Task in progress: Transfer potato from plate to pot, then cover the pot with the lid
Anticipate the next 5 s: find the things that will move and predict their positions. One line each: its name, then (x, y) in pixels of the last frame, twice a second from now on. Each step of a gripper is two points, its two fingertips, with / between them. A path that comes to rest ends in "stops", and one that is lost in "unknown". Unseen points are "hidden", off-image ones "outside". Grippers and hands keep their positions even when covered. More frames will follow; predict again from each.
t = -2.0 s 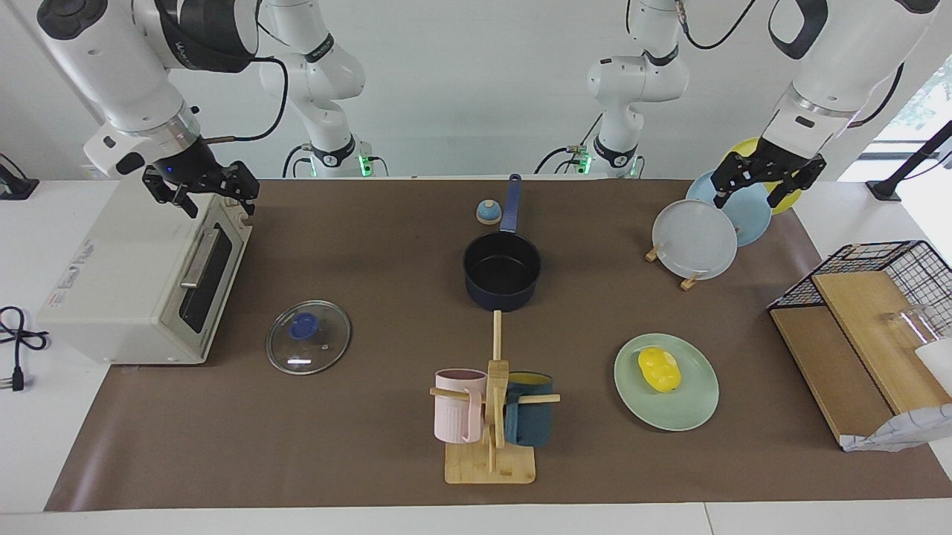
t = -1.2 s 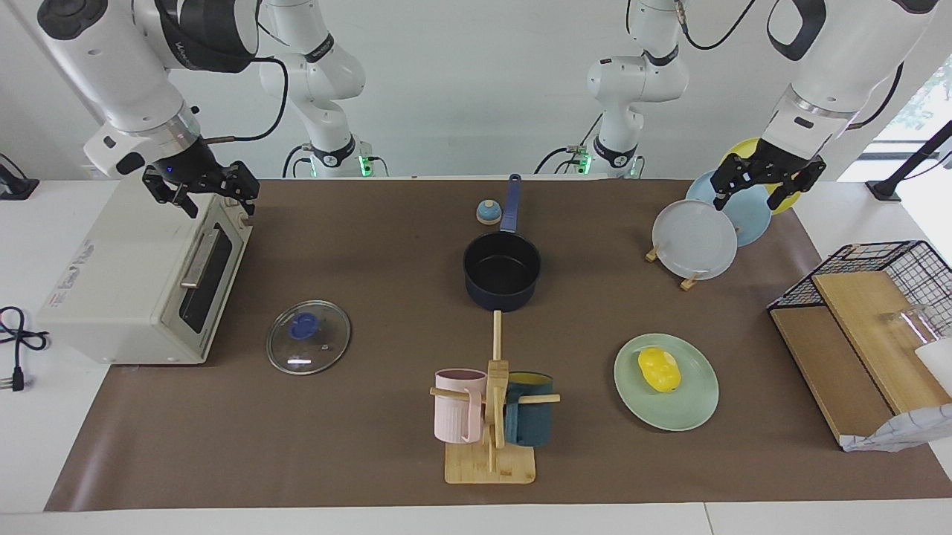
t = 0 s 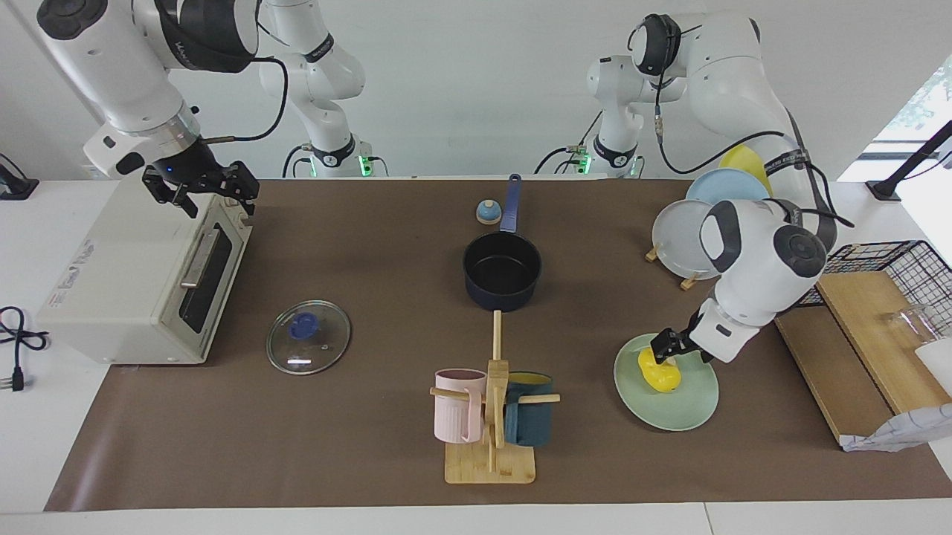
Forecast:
yellow potato: (659, 369) (659, 369) (662, 372) (667, 331) (597, 263) (531, 248) (511, 257) (507, 266) (504, 268) stops
glass lid with blue knob: (308, 336) (308, 336) (308, 336) (308, 336) (308, 336) (308, 336) (308, 333) (311, 318) (307, 275) (329, 268) (359, 268)
robot's left gripper: (653, 369)/(696, 367) (648, 371)/(690, 368) (647, 373)/(683, 370) (654, 352)/(685, 350) (587, 249)/(619, 249) (510, 245)/(539, 248) (500, 259)/(527, 263) (494, 267)/(520, 271) (490, 269)/(515, 273) (488, 271)/(514, 276) (493, 262)/(533, 269)
robot's right gripper: (199, 214)/(252, 211) (237, 266)/(287, 259) (282, 318)/(327, 309) (287, 329)/(330, 318) (280, 330)/(323, 320) (282, 331)/(320, 322) (287, 331)/(317, 324) (291, 312)/(322, 303) (291, 262)/(326, 253) (307, 260)/(341, 251) (315, 259)/(348, 250)

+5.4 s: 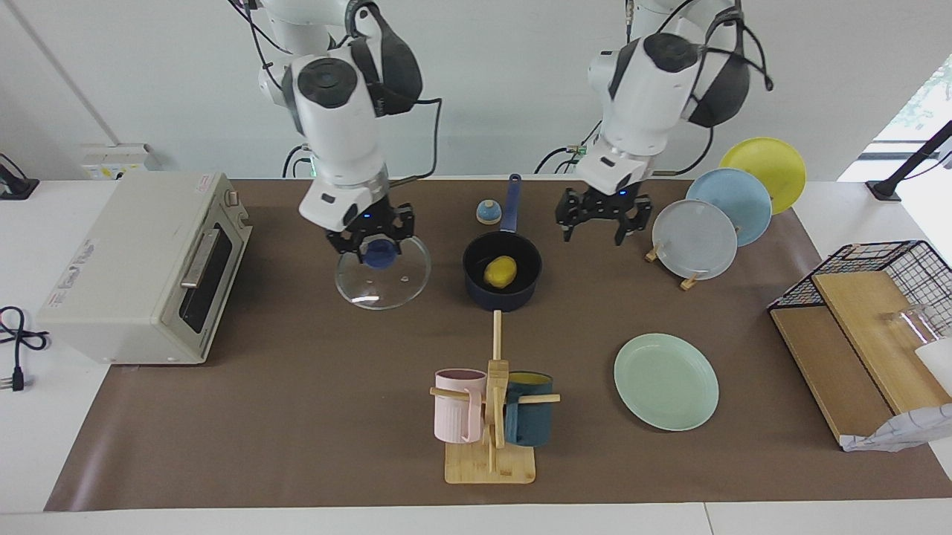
glass lid with blue knob: (382, 269) (436, 267) (490, 265) (502, 265) stops
robot's left gripper: (570, 240)/(616, 243) (700, 215)/(748, 218) (701, 210)/(749, 213) (714, 200)/(763, 202) stops
robot's right gripper: (362, 260)/(395, 252) (486, 255)/(515, 250) (493, 255)/(521, 252) (490, 258)/(518, 255) (488, 255)/(516, 253) (491, 251)/(519, 249) (488, 251)/(516, 248) (485, 250)/(518, 248) (481, 247)/(522, 244) (423, 244)/(472, 242) (292, 239)/(349, 236)

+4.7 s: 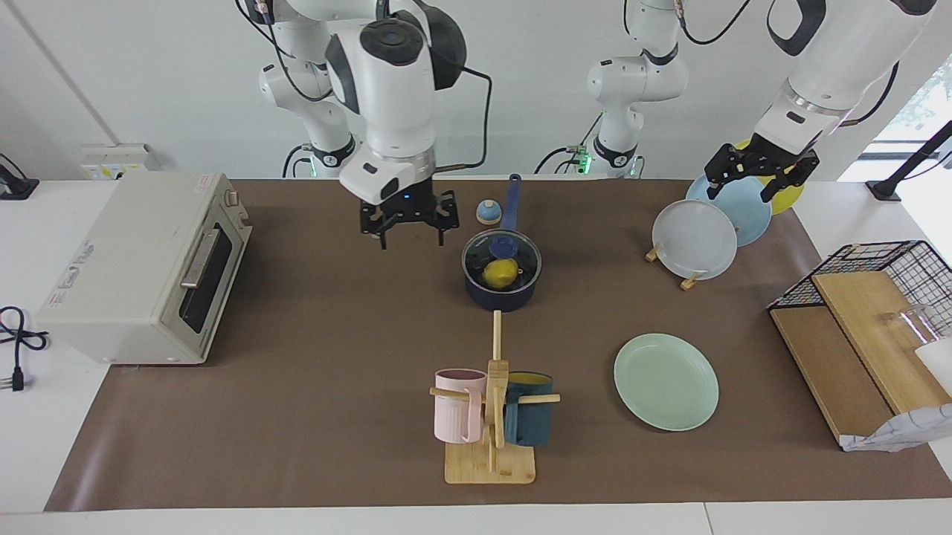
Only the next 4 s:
robot's right gripper: (365, 247)/(418, 244) (271, 228)/(328, 227) (256, 227)/(310, 224) (237, 221)/(291, 219) (231, 219)/(286, 218) (224, 218)/(278, 218) (221, 216)/(276, 216) (211, 211)/(266, 211) (193, 211)/(248, 212)

